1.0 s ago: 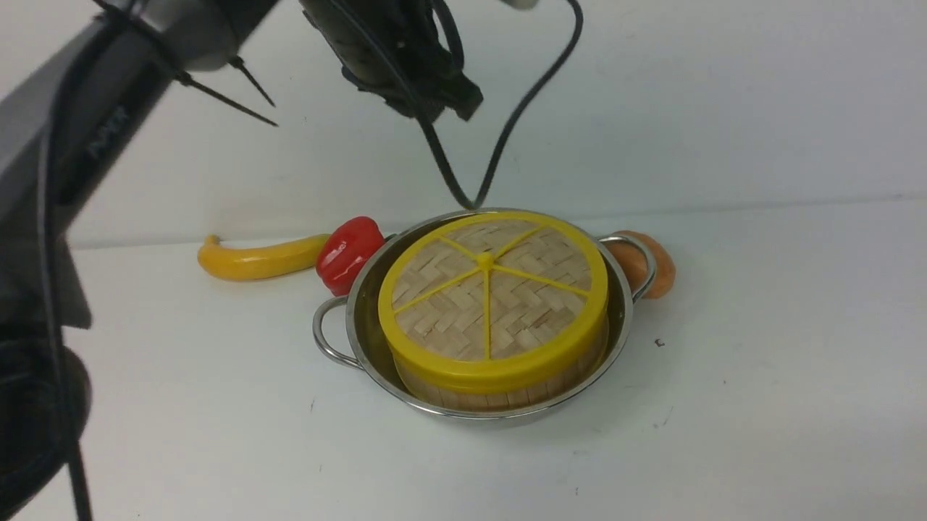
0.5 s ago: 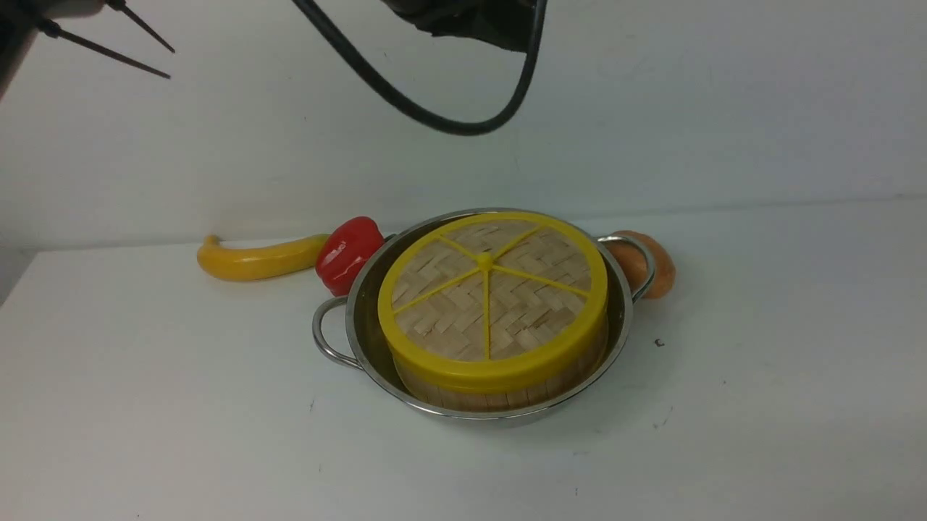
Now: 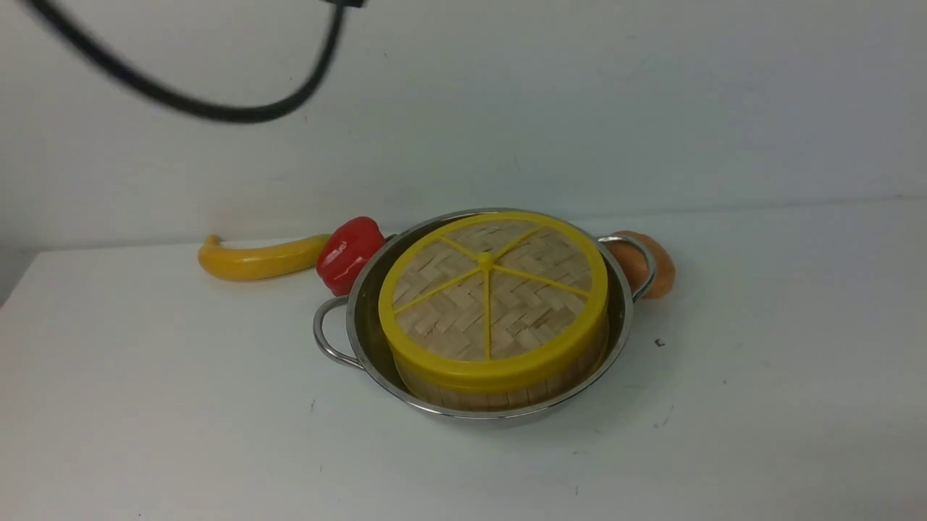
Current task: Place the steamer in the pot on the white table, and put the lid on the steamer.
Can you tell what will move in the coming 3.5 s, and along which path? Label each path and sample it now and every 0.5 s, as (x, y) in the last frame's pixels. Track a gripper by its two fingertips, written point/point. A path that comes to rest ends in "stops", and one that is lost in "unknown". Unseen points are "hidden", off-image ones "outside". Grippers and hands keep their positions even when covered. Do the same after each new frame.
robot's left gripper: outside (90, 292)/(98, 293) (22, 489)/(34, 490) outside outside outside stops

